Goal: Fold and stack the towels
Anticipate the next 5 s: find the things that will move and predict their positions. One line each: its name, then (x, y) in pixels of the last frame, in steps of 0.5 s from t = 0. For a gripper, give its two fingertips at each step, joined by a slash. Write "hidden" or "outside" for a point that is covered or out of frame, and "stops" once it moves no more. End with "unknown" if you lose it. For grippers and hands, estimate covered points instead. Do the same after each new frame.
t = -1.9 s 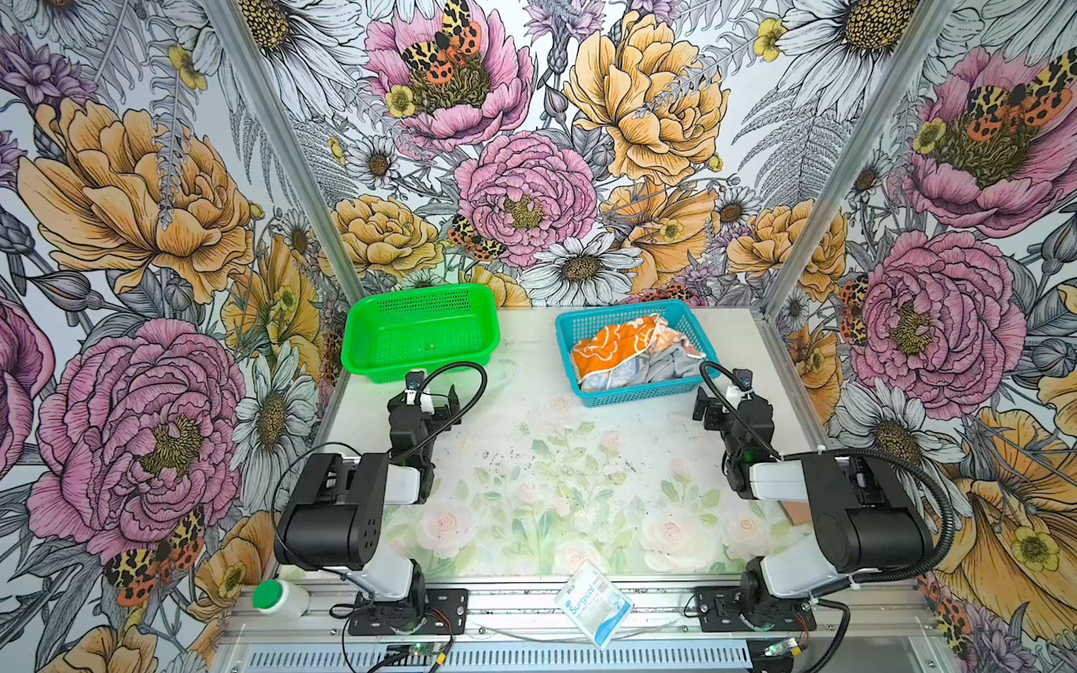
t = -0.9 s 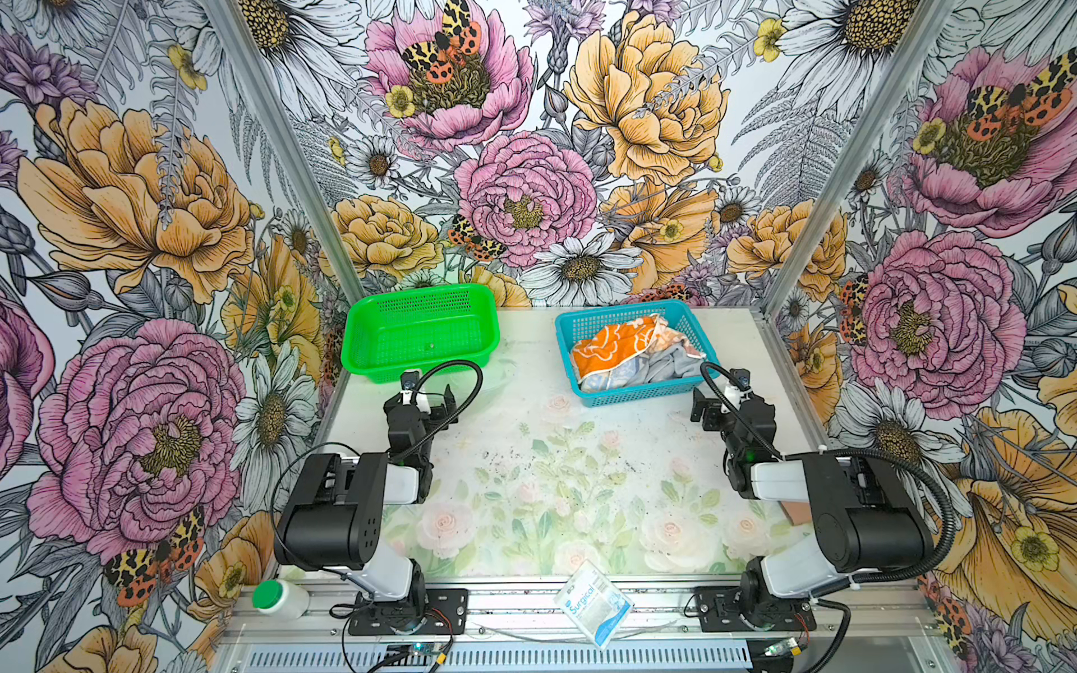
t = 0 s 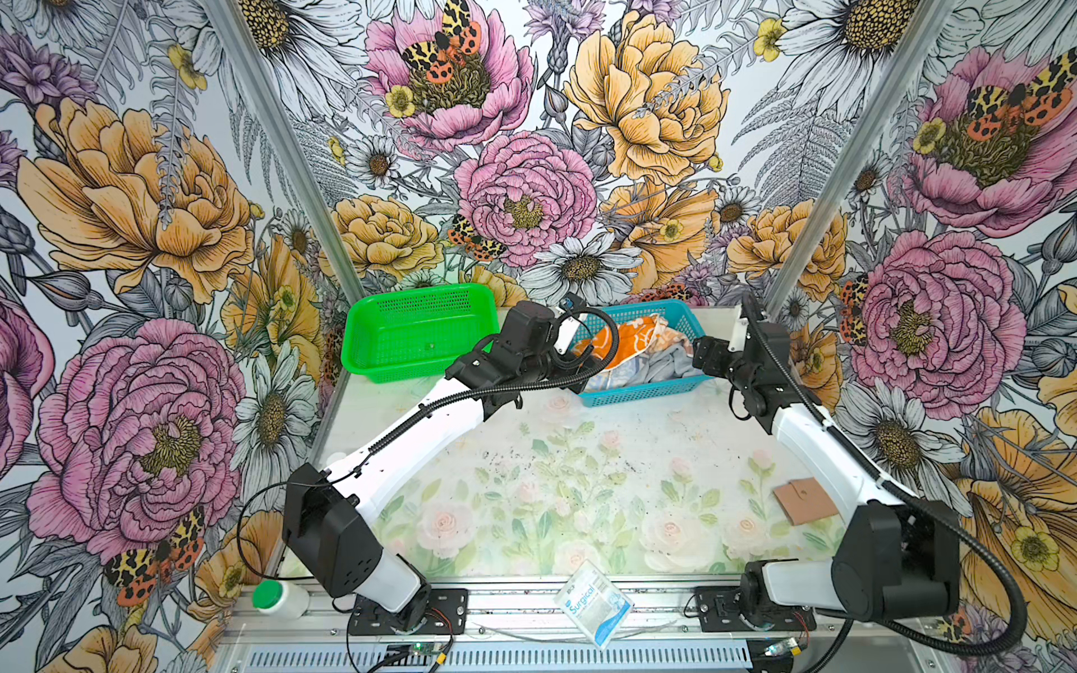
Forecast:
orange patterned towel: (618, 345) (618, 345) (616, 345) (614, 345) (599, 344) (564, 342) (548, 375) (544, 430) (544, 441) stops
blue plastic basket: (638, 352) (638, 352) (638, 352) (638, 352) (638, 352) (638, 352) (638, 352) (638, 352) (638, 352) (642, 349) (690, 348)
grey and peach towel pile: (643, 357) (643, 357) (643, 357) (643, 357) (643, 357) (643, 357) (643, 357) (643, 357) (643, 357) (647, 353) (694, 350)
left gripper: (577, 328)/(592, 362) (565, 368)/(582, 397) (565, 363)/(582, 392) (564, 358)/(582, 387) (547, 347)/(570, 374) (505, 328)/(539, 351) (495, 335)/(528, 359) (507, 362)/(531, 388) stops
right gripper: (697, 340)/(695, 365) (650, 330)/(646, 348) (644, 330)/(642, 344) (639, 331)/(637, 341) (619, 317)/(618, 324) (577, 282)/(577, 287) (558, 302)/(559, 307) (554, 359)/(556, 364) (562, 367)/(561, 385) (566, 364)/(565, 386) (610, 357)/(609, 379)

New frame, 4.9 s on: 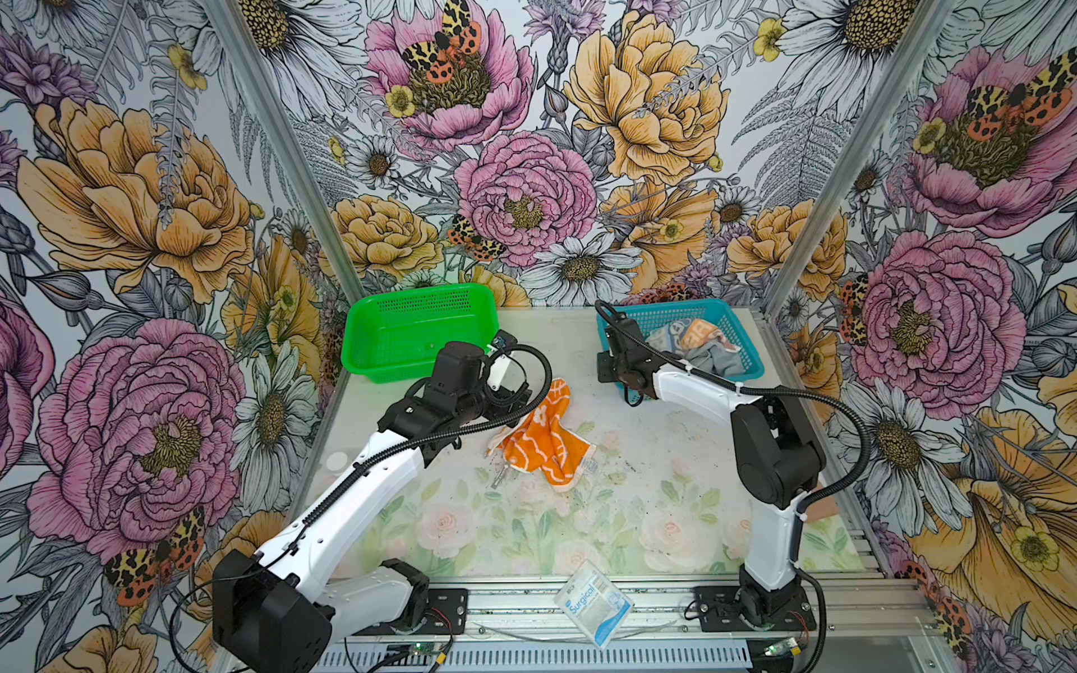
orange patterned towel: (544, 441) (544, 441) (544, 441) (544, 441) (544, 441) (544, 441) (544, 440) (556, 428) (576, 413) (567, 414) (549, 417)
blue plastic basket: (680, 348) (729, 348) stops
grey and peach towel pile: (685, 350) (729, 352) stops
left gripper: (508, 365)/(532, 390) (508, 362)/(532, 389) (503, 419)/(511, 442) (506, 448)/(506, 465) (510, 451)/(510, 464) (512, 453)/(512, 462) (510, 453)/(510, 458) (503, 419)/(503, 424) (499, 402)/(499, 407) (490, 402)/(490, 407) (479, 403)/(480, 410)
right gripper: (601, 358)/(599, 380) (648, 350)/(646, 372) (649, 346)/(646, 368) (624, 376)/(624, 396) (596, 420)/(596, 437) (588, 439)/(587, 449) (587, 442)/(587, 447) (613, 405)/(614, 411) (637, 347)/(637, 352) (610, 350)/(614, 360) (571, 369)/(581, 385)

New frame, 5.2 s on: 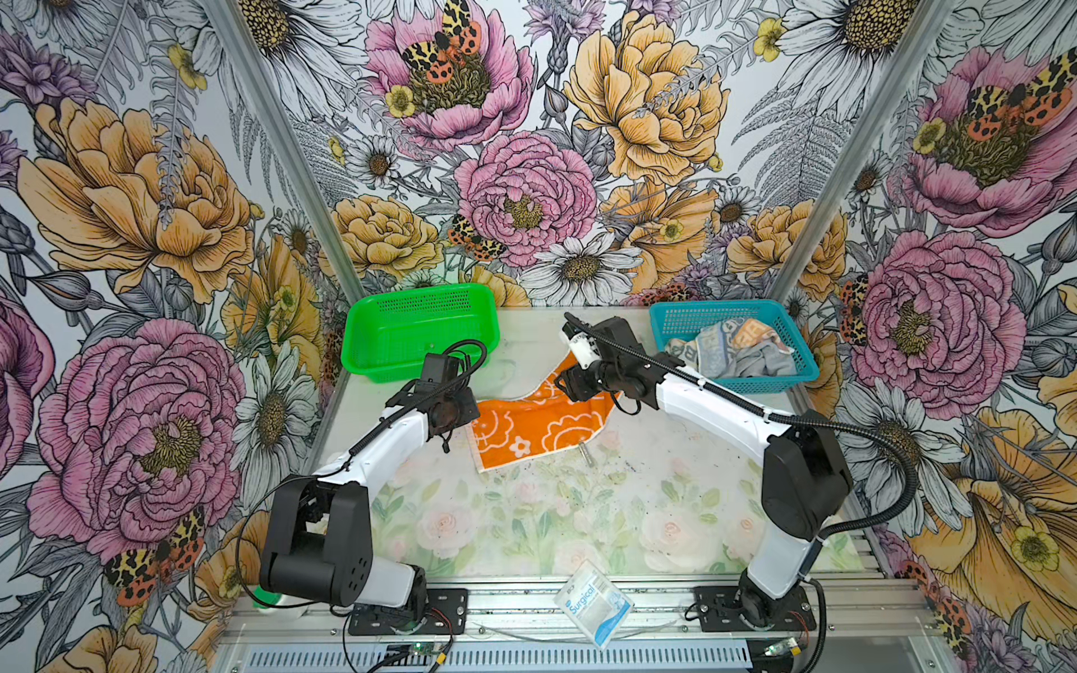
orange patterned towel: (542, 419) (545, 410) (548, 408) (551, 405) (553, 404) (569, 407) (592, 411) stops
left gripper: (475, 404)/(476, 411) (442, 398)/(456, 417) (419, 402)/(436, 423) (405, 407)/(425, 427) (420, 411)/(440, 433) (495, 438)/(501, 464) (565, 459)/(560, 490) (590, 477)/(582, 508) (599, 485)/(596, 509) (591, 476)/(598, 482) (572, 450)/(577, 454)
right gripper: (555, 377)/(567, 395) (506, 441)/(522, 460) (479, 456)/(492, 472) (477, 461)/(484, 470) (489, 465)/(494, 471) (546, 471)/(550, 476) (612, 463)/(614, 469) (612, 461)/(614, 468) (613, 461)/(615, 467) (615, 458)/(616, 465) (618, 437)/(620, 443)

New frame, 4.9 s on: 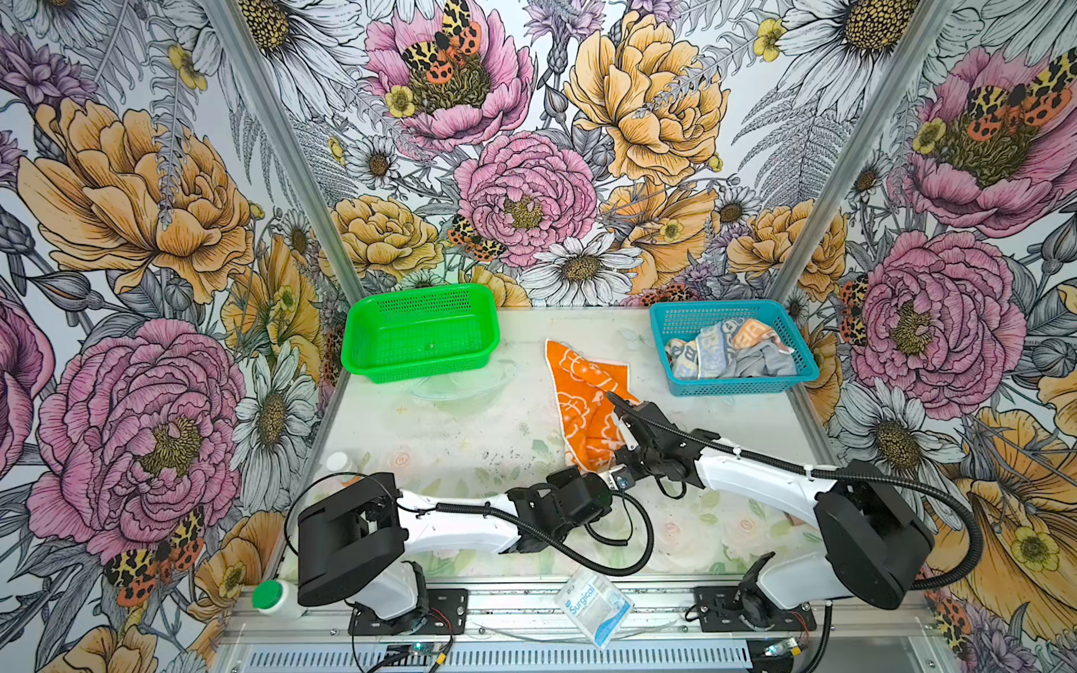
orange patterned towel: (591, 404) (595, 396) (579, 409) (568, 405) (558, 362) (569, 279) (578, 330) (576, 387) (575, 413) (578, 429) (579, 431)
left gripper: (577, 468)/(582, 471) (550, 380)/(556, 384) (537, 331)/(544, 336) (518, 316)/(524, 318) (511, 266)/(517, 269) (516, 207)/(521, 210) (535, 343)/(537, 348) (536, 448)/(538, 454) (531, 487)/(533, 492) (537, 508)/(538, 513) (540, 510)/(542, 515)
right gripper: (616, 453)/(618, 459) (628, 374)/(629, 379) (665, 310)/(665, 316) (643, 324)/(643, 330) (625, 281)/(625, 286) (624, 216)/(624, 221) (626, 339)/(626, 344) (625, 436)/(625, 441) (629, 473)/(629, 478) (638, 500)/(638, 505) (639, 511)/(638, 516)

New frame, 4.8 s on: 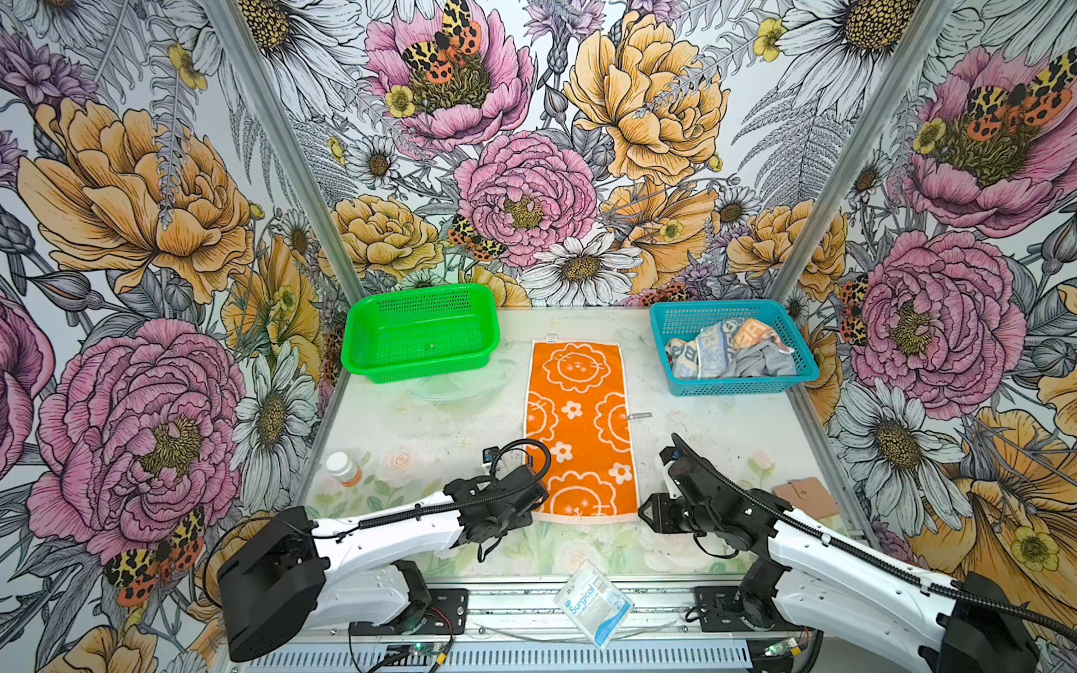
orange patterned towel: (579, 431) (579, 431) (579, 431) (579, 431) (578, 435) (578, 447) (580, 442) (581, 418) (581, 409) stops
left gripper: (538, 510)/(540, 515) (543, 510)/(545, 515) (544, 511)/(546, 516) (544, 511)/(545, 517) (540, 518)/(542, 523) (538, 529)/(540, 534) (538, 504)/(540, 509) (539, 425)/(541, 430) (545, 373)/(547, 379) (541, 367)/(546, 374) (536, 372)/(546, 380)
right gripper: (640, 510)/(640, 515) (637, 512)/(636, 518) (634, 513)/(633, 521) (632, 512)/(631, 519) (629, 514)/(629, 519) (625, 521)/(625, 526) (627, 492)/(627, 497) (631, 419)/(631, 424) (628, 384)/(628, 389) (622, 374)/(622, 381) (616, 373)/(614, 385)

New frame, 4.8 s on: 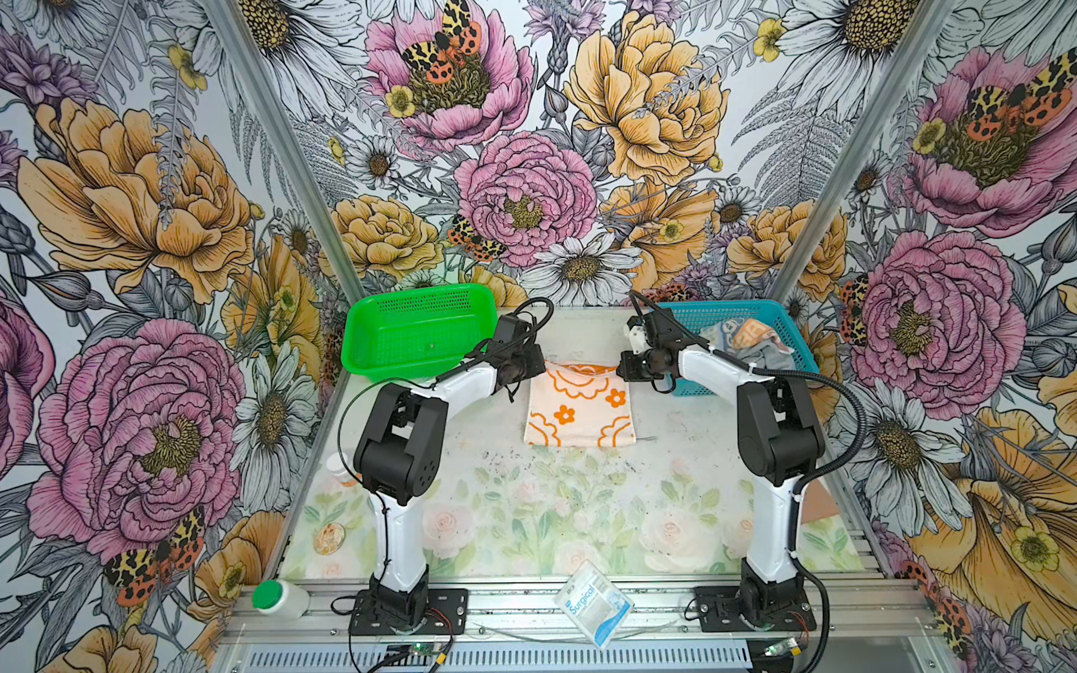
orange patterned towel: (581, 407) (581, 407) (581, 407) (581, 407) (581, 407) (581, 407) (581, 407) (581, 413) (581, 422) (581, 428) (581, 434)
left gripper: (535, 362)/(545, 368) (538, 387)/(548, 396) (542, 412)/(550, 424) (536, 428)/(545, 444) (532, 440)/(541, 458) (534, 440)/(540, 453) (536, 436)/(540, 443) (534, 444)/(537, 449) (531, 455)/(533, 460) (529, 449)/(530, 454) (527, 439)/(528, 444)
right gripper: (619, 363)/(618, 375) (612, 388)/(607, 400) (604, 412)/(597, 426) (610, 428)/(602, 442) (619, 441)/(612, 457) (622, 445)/(617, 456) (622, 446)/(620, 452) (626, 451)/(625, 456) (632, 459)/(630, 464) (633, 451)/(631, 456) (633, 439)/(631, 444)

